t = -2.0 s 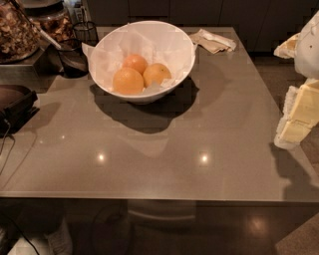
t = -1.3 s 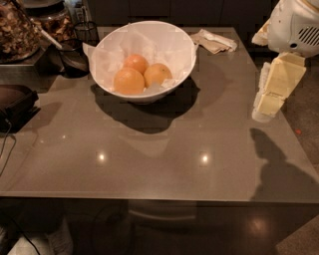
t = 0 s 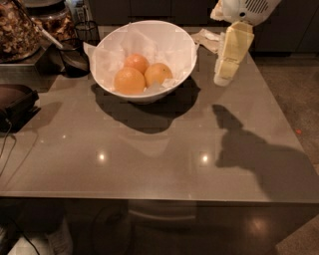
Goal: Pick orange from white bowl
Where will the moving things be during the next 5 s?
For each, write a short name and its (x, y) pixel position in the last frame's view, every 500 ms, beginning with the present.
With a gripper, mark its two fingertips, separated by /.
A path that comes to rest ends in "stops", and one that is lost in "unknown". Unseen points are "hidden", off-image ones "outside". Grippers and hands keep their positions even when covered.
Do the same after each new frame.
robot gripper: (221, 83)/(212, 16) (203, 76)/(193, 12) (196, 73)/(186, 10) (186, 69)/(180, 15) (177, 70)/(175, 22) (171, 71)/(171, 30) (166, 72)/(167, 36) (165, 75)/(166, 40) (164, 79)/(166, 44) (162, 81)/(165, 47) (160, 80)/(163, 48)

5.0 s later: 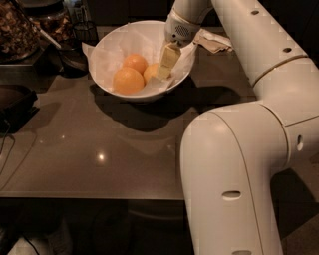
robot gripper: (160, 80)/(163, 48) (158, 80)/(162, 47) (158, 78)/(162, 46) (158, 76)/(162, 44) (159, 73)/(162, 41) (159, 73)/(161, 40) (158, 73)/(161, 39) (158, 77)/(161, 44) (157, 80)/(161, 47) (157, 82)/(162, 49) (156, 83)/(162, 51)

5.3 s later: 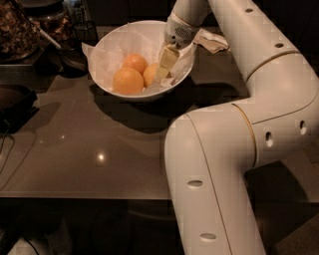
yellowish orange: (157, 76) (157, 76) (157, 76) (157, 76) (157, 76) (157, 76) (157, 76) (156, 74) (156, 72) (156, 65) (153, 61)
robot gripper: (156, 84)/(162, 52) (155, 85)/(161, 54) (155, 86)/(160, 56) (155, 87)/(160, 59) (156, 88)/(159, 61) (158, 89)/(161, 64) (158, 89)/(161, 66) (157, 88)/(160, 65) (157, 87)/(159, 63) (157, 83)/(159, 56) (154, 81)/(157, 51)

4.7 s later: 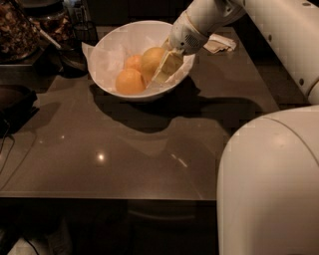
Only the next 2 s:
yellowish orange: (156, 63) (152, 61) (148, 58) (146, 60) (145, 64)
robot gripper: (157, 81)/(159, 53) (153, 80)/(155, 50) (149, 80)/(152, 47) (146, 83)/(150, 48) (142, 89)/(148, 51)

